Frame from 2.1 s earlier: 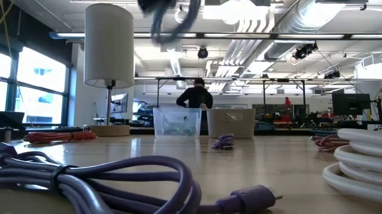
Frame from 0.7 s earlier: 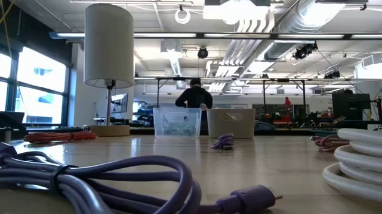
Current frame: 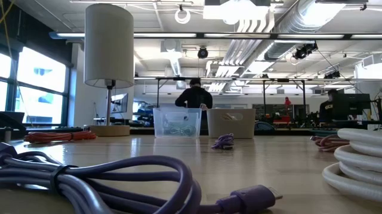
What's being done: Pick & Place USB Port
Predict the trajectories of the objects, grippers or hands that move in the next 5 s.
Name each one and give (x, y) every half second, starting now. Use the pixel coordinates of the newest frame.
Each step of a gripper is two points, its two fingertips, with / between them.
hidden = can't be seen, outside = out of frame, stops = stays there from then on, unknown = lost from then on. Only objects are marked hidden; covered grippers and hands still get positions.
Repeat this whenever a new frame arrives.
blue coiled cable: hidden hidden hidden hidden hidden hidden (240, 20) (236, 35) (230, 53) (224, 72) (225, 89)
robot's right gripper: outside outside outside outside outside outside (253, 12)/(254, 12) (239, 56)/(239, 56) (239, 68)/(239, 68) (233, 72)/(233, 72) (233, 87)/(234, 87)

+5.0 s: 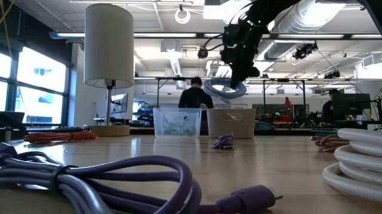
blue coiled cable: (225, 89) (227, 100) (227, 108) (224, 109) stops
robot's right gripper: (233, 87)/(234, 87) (239, 97)/(239, 97) (235, 110)/(236, 110) (236, 110)/(239, 112) (235, 99)/(242, 102) (236, 48)/(240, 56) outside outside outside outside outside

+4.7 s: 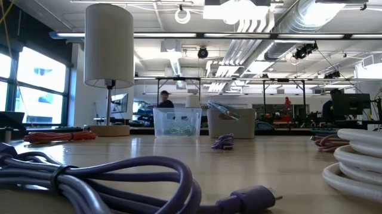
dusty pink bundled cable: (334, 143) (334, 143) (334, 143) (334, 143) (334, 143) (334, 143) (334, 143) (336, 142) (323, 111) (289, 33) hidden
robot's right gripper: outside outside outside outside/(302, 8) (366, 72)/(348, 80) outside/(367, 110) outside/(364, 128) outside/(364, 152) (369, 153)/(367, 153) (278, 56)/(278, 56) outside

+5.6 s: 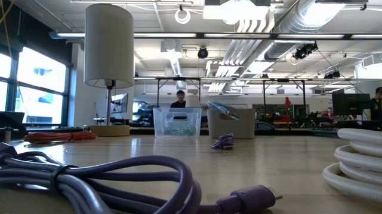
dusty pink bundled cable: hidden hidden hidden hidden hidden hidden (166, 23) (175, 64) (174, 83) (175, 98) (173, 102)
robot's left gripper: outside outside outside outside outside outside (180, 8)/(181, 7) (185, 54)/(185, 54) (182, 74)/(183, 74) (183, 90)/(183, 90) (180, 92)/(182, 92)

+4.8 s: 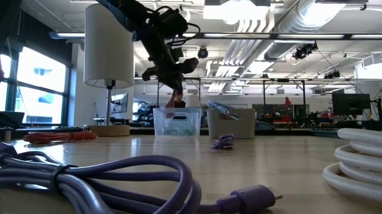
dusty pink bundled cable: (173, 102) (173, 103) (178, 107) (176, 111) (171, 111) (166, 112) stops
robot's left gripper: (181, 91)/(181, 91) (181, 93)/(183, 93) (182, 95)/(185, 94) (176, 97)/(187, 96) (173, 94)/(184, 95) (189, 87)/(199, 85) (204, 50)/(198, 33) (102, 63)/(90, 46) (65, 64)/(68, 63) (53, 111)/(59, 116) (55, 125)/(61, 129)

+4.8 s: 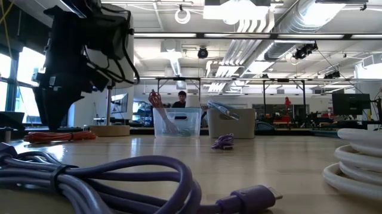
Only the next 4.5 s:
red bundled cable: (60, 137) (60, 137) (62, 137) (64, 137) (87, 119) (139, 75) (167, 65) (190, 63) (185, 77) (181, 91)
robot's left gripper: (46, 123)/(53, 128) (60, 126)/(67, 129) (57, 126)/(63, 130) (55, 140)/(56, 143) (56, 142)/(55, 142) (125, 91)/(125, 91) (192, 32)/(192, 31) (197, 61)/(197, 60) (184, 82)/(185, 82) (180, 90)/(181, 90)

